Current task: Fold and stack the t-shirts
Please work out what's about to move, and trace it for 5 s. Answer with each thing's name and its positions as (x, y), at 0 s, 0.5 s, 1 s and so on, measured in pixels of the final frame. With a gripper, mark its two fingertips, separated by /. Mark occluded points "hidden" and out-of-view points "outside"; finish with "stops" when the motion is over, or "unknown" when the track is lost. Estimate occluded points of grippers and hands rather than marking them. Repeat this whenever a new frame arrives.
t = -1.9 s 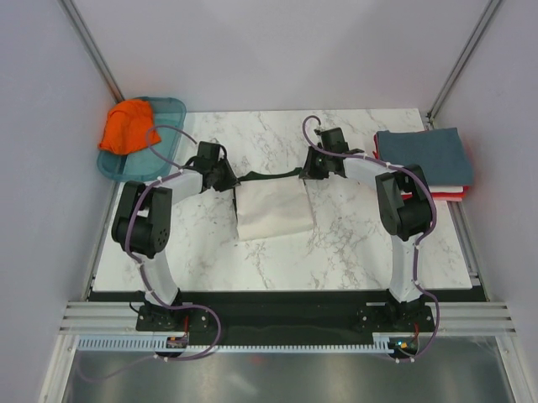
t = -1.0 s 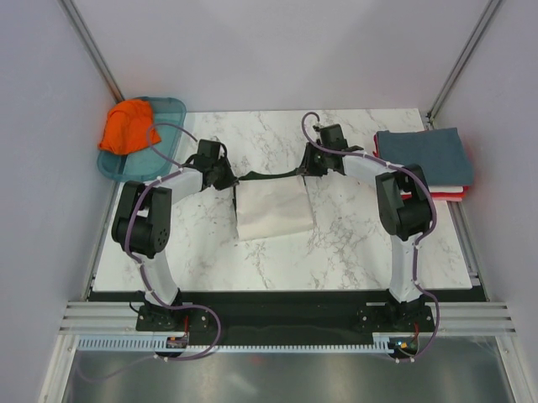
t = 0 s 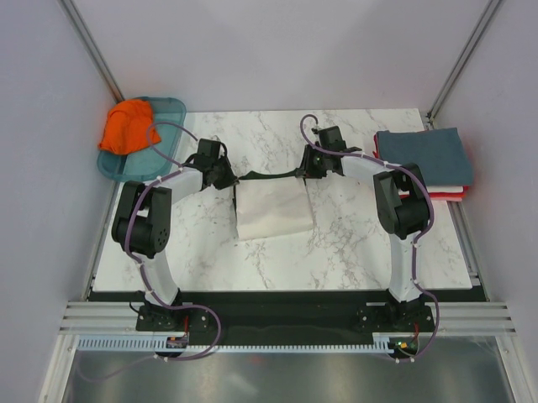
cream t-shirt with dark green trim: (273, 206) (273, 206) (271, 198) (271, 194) stops
robot's left gripper: (238, 182)/(238, 182) (236, 178)/(236, 178) (233, 167)/(233, 167) (225, 165)/(238, 158) (236, 195)/(242, 192) (244, 217)/(247, 214) (239, 208)/(243, 206) (248, 203)/(252, 201) (239, 199)/(250, 193) (218, 186)/(240, 176) (219, 193)/(240, 184)
robot's right gripper: (297, 176)/(301, 176) (300, 174)/(300, 174) (301, 159)/(301, 159) (298, 160)/(309, 163) (281, 188)/(281, 188) (287, 211)/(287, 211) (292, 202)/(292, 202) (269, 196)/(269, 196) (274, 178)/(282, 185) (314, 156)/(329, 159) (342, 164)/(350, 163)

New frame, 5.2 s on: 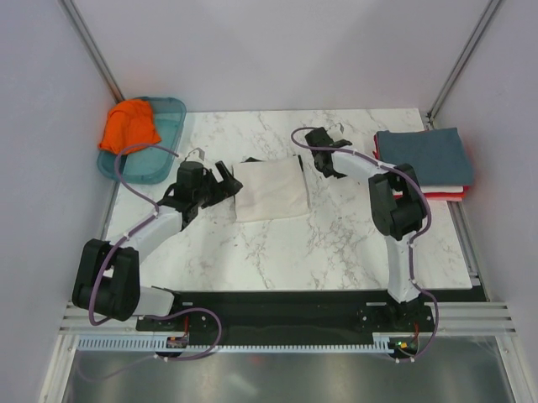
cream t-shirt with dark green trim: (270, 190) (270, 190) (270, 190) (270, 190) (270, 190) (270, 190) (270, 190) (270, 190) (270, 190) (270, 184) (269, 170)
folded blue-grey t-shirt: (424, 158) (424, 158) (426, 158) (407, 159) (387, 160) (381, 160) stops
folded white t-shirt: (421, 165) (422, 165) (423, 165) (406, 166) (387, 166) (382, 166) stops
folded red t-shirt: (420, 168) (421, 168) (423, 168) (406, 168) (387, 169) (382, 169) stops
robot's left gripper: (220, 194)/(240, 184) (221, 194)/(241, 184) (221, 194)/(241, 184) (221, 196)/(241, 186) (220, 199)/(241, 188) (220, 196)/(241, 185) (222, 182)/(241, 172) (222, 181)/(239, 172) (226, 178)/(240, 170) (232, 172)/(240, 167) (238, 167)/(238, 167)
robot's right gripper: (354, 172)/(360, 170) (376, 180)/(383, 176) (391, 176)/(391, 175) (376, 176)/(376, 176) (334, 175)/(338, 174) (306, 154)/(321, 152) (296, 155)/(309, 158) (292, 162)/(303, 165) (294, 161)/(303, 163) (293, 161)/(299, 162) (294, 161)/(294, 161)

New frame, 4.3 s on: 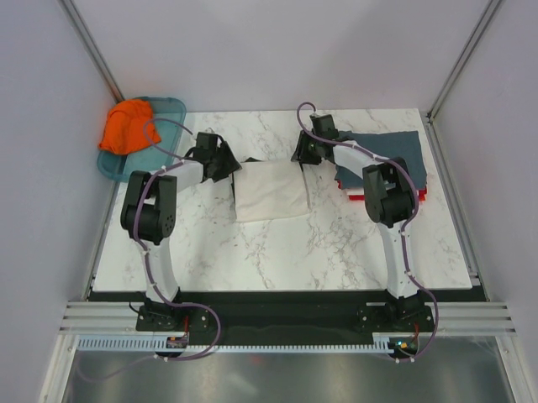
cream t-shirt with dark green trim: (270, 190) (270, 176) (269, 161) (302, 154) (365, 154) (389, 156) (389, 153) (385, 153) stops
robot's left gripper: (228, 175)/(241, 168) (238, 167)/(238, 167) (234, 157)/(234, 157) (253, 130)/(253, 130) (327, 130)/(327, 130) (361, 132)/(361, 132) (365, 124)/(365, 124) (354, 122)/(354, 122) (333, 123)/(353, 118) (283, 115)/(305, 110) (230, 156)/(252, 149)
robot's right gripper: (293, 160)/(300, 162) (294, 161)/(294, 161) (293, 157)/(293, 157) (338, 113)/(338, 113) (417, 116)/(417, 116) (443, 127)/(443, 127) (439, 123)/(439, 123) (422, 121)/(422, 121) (414, 107)/(428, 117) (389, 116)/(393, 120) (312, 138)/(313, 138)

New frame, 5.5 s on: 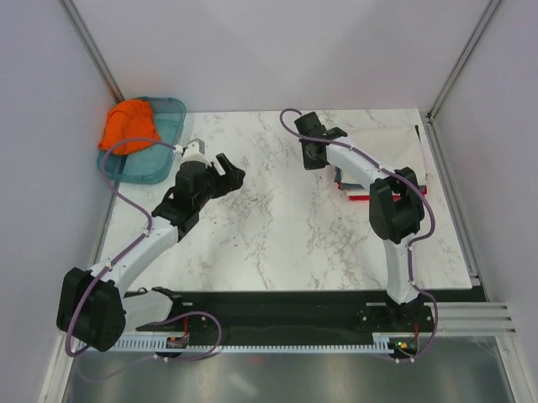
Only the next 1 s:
robot's right gripper: (315, 167)/(315, 167) (339, 170)/(339, 170) (331, 165)/(336, 165)

